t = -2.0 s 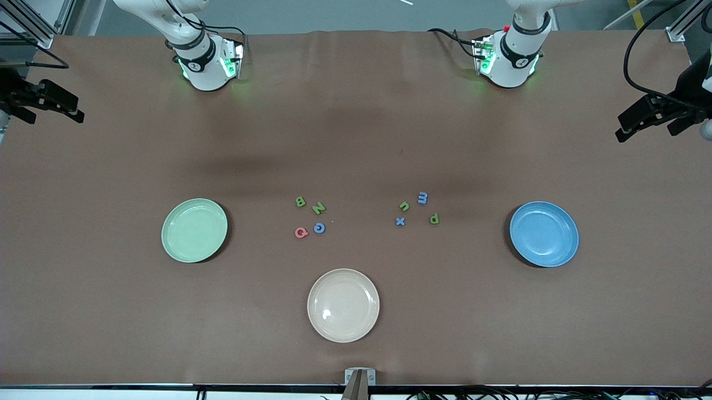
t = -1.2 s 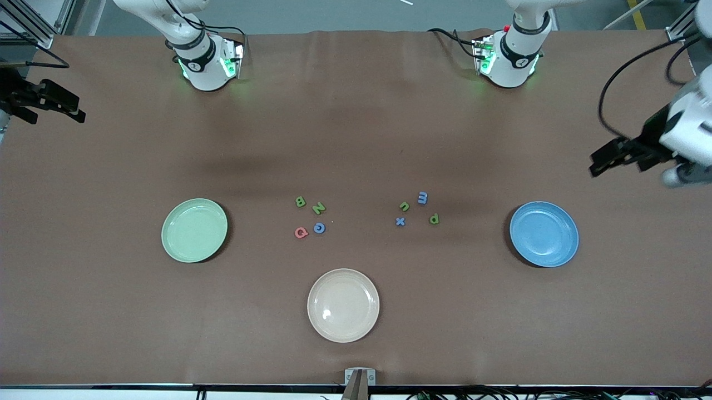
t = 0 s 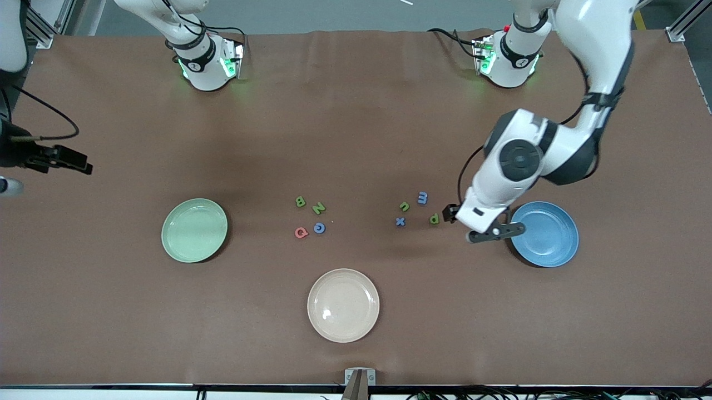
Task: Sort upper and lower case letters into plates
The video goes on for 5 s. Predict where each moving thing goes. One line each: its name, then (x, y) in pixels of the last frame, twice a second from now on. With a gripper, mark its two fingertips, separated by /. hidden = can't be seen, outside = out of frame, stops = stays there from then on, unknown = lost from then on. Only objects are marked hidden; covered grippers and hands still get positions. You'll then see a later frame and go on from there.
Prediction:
green letter p: (434, 219) hidden hidden hidden hidden hidden hidden (556, 236) stops
robot's left gripper: (453, 220)/(485, 215) (433, 226)/(457, 220) (429, 226)/(447, 222) (430, 226)/(441, 224) (455, 232)/(462, 230) (540, 241)/(547, 238) (539, 237)/(562, 228) (463, 214)/(492, 206) (419, 196)/(442, 197) (411, 194)/(427, 195) (414, 200)/(429, 201)
robot's right gripper: (50, 169)/(90, 170) (75, 185)/(111, 186) (148, 192)/(180, 207) (207, 211)/(232, 233) (261, 221)/(279, 244) (283, 220)/(299, 243) (288, 222)/(301, 243) (295, 226)/(304, 240) (299, 231)/(305, 239) (269, 236)/(276, 244) (206, 228)/(215, 233)

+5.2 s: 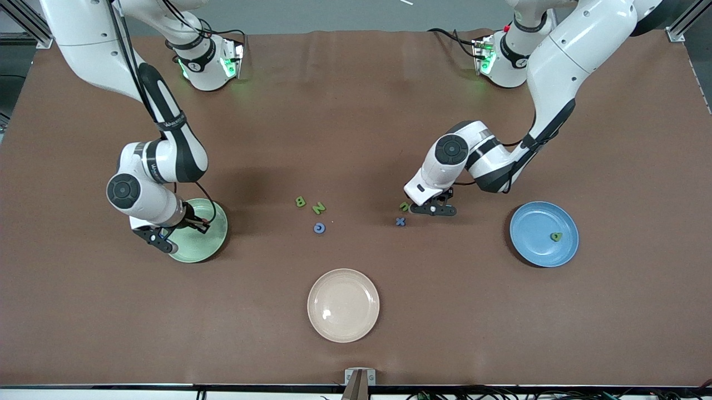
robot's left gripper: (415, 200)/(430, 201) (426, 208)/(435, 208) (501, 234)/(511, 233) (546, 234)/(557, 231) (526, 235)/(553, 225) (446, 219)/(472, 207) (405, 210)/(425, 198) (397, 211)/(413, 198) (397, 211)/(408, 203) (402, 215)/(408, 210) (428, 234)/(433, 227)
robot's right gripper: (198, 222)/(207, 227) (201, 215)/(210, 220) (195, 215)/(220, 228) (259, 212)/(285, 224) (291, 215)/(317, 226) (300, 223)/(324, 234) (307, 223)/(327, 231) (312, 226)/(321, 230) (272, 236)/(282, 240) (204, 232)/(215, 234) (180, 223)/(190, 224)

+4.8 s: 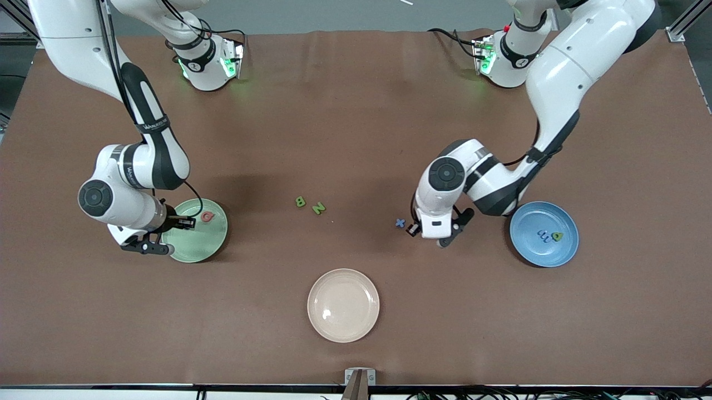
robot's left gripper: (417, 229)/(422, 222) (468, 241)/(474, 235) (517, 245)/(524, 239) (536, 236)/(543, 231) (518, 240)/(538, 223) (437, 227)/(462, 209) (410, 230)/(425, 207) (405, 235)/(414, 213) (400, 233)/(407, 213) (397, 230)/(404, 212) (396, 228)/(402, 213)
robot's right gripper: (183, 226)/(193, 227) (175, 222)/(185, 223) (182, 221)/(192, 222) (180, 220)/(203, 222) (236, 204)/(261, 216) (275, 194)/(295, 212) (287, 196)/(303, 214) (294, 197)/(305, 209) (297, 200)/(303, 207) (255, 217)/(264, 224) (206, 229)/(215, 233)

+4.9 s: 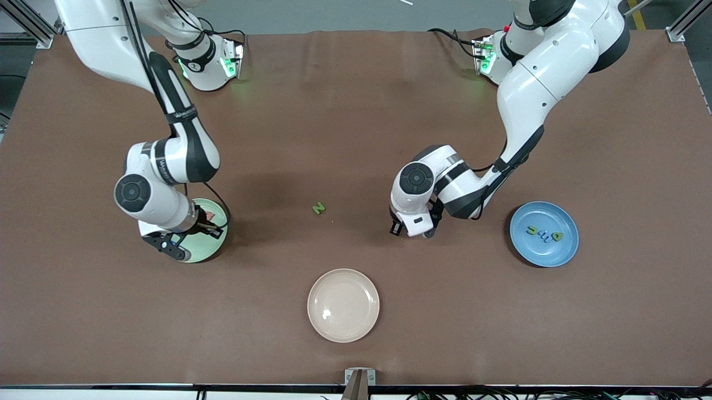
robot's left gripper: (396, 229)/(402, 212) (400, 230)/(404, 218) (402, 233)/(405, 225) (443, 251)/(447, 243) (503, 256)/(510, 249) (543, 247)/(550, 241) (540, 254)/(554, 243) (531, 261)/(557, 242) (555, 259)/(588, 241) (565, 248)/(604, 234) (579, 211)/(621, 196)
robot's right gripper: (211, 228)/(220, 233) (210, 231)/(219, 236) (208, 229)/(217, 233) (203, 227)/(220, 235) (202, 212)/(228, 226) (270, 200)/(294, 216) (296, 205)/(315, 220) (305, 203)/(322, 217) (310, 203)/(323, 213) (313, 205)/(320, 211) (283, 217)/(291, 224)

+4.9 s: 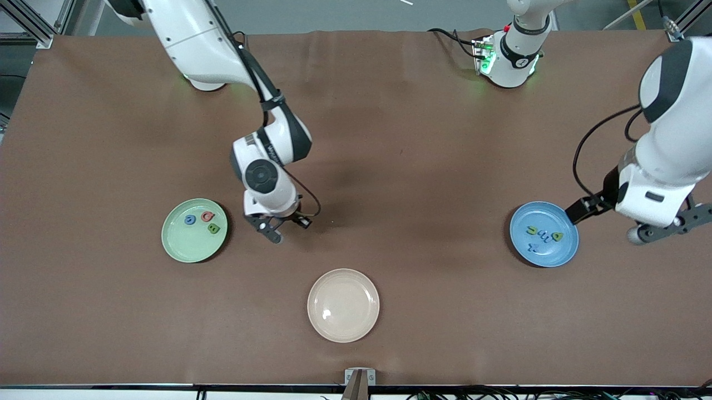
green letter N: hidden (230, 226) (191, 234) (194, 233) stops
robot's left gripper: (574, 221)/(614, 206) (614, 165)/(662, 153) (638, 138)/(690, 130) (630, 128)/(680, 122) (628, 128)/(678, 122) (625, 128)/(675, 122) (624, 128)/(675, 122) (626, 128)/(676, 122) (628, 127)/(679, 122) (622, 127)/(671, 123) (622, 127)/(671, 123)
robot's right gripper: (293, 215)/(302, 221) (223, 226)/(233, 231) (185, 237)/(195, 240) (189, 236)/(199, 238) (192, 232)/(201, 234) (183, 234)/(205, 240) (164, 229)/(194, 236) (108, 218)/(143, 220) (55, 204)/(94, 206) (45, 198)/(85, 200) (36, 171)/(78, 173)

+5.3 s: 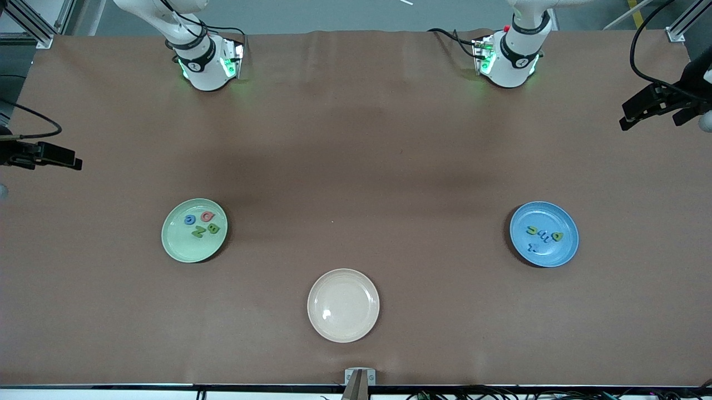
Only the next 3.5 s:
robot's right gripper: (38, 165)/(81, 165) (41, 153)/(84, 152) (30, 138)/(75, 137) (24, 131)/(69, 130) (26, 130)/(70, 130) (29, 129)/(73, 128) stops

